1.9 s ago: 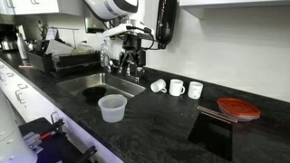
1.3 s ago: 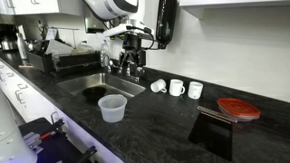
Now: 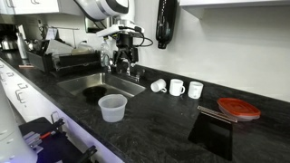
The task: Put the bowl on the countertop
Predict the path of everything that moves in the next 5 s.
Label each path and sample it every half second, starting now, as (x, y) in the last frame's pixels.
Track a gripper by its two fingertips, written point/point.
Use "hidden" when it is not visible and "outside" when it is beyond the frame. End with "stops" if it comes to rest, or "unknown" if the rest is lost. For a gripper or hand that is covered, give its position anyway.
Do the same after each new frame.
gripper: (131, 72)/(119, 72) (123, 68)/(111, 69) (121, 69)/(109, 69) (106, 65)/(91, 65) (106, 65)/(91, 65) (92, 63)/(78, 61) (87, 66)/(73, 65) (86, 65)/(72, 64) (88, 74)/(76, 74) (89, 80)/(78, 80) (88, 80)/(77, 79)

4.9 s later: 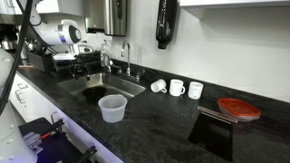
black bowl: (94, 94) (94, 94) (94, 94) (94, 94) (94, 94) (94, 94) (94, 91) (97, 89) (98, 86) (98, 83) (95, 85)
gripper: (88, 80)/(77, 80) (92, 83)/(82, 82) (92, 86)/(84, 84) (90, 89)/(85, 87) (92, 97)/(88, 94) (91, 101)/(89, 97) (90, 97)/(89, 95) (96, 88)/(96, 88) (97, 82)/(97, 82) (98, 82)/(98, 82) (98, 84)/(98, 84)

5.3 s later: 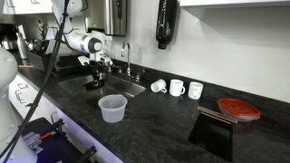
black bowl: (94, 85) (89, 77) (77, 68) (69, 71) (61, 74) (53, 75) (47, 74) (47, 76) (47, 78) stops
gripper: (95, 84)/(95, 84) (91, 76)/(91, 76) (83, 72)/(82, 72) (77, 76)/(76, 76) (74, 77)/(73, 76) (70, 76)/(69, 76) (64, 75)/(62, 75) (64, 77)/(63, 77) (64, 80)/(63, 79) (66, 81)/(60, 78) (68, 81)/(60, 77)

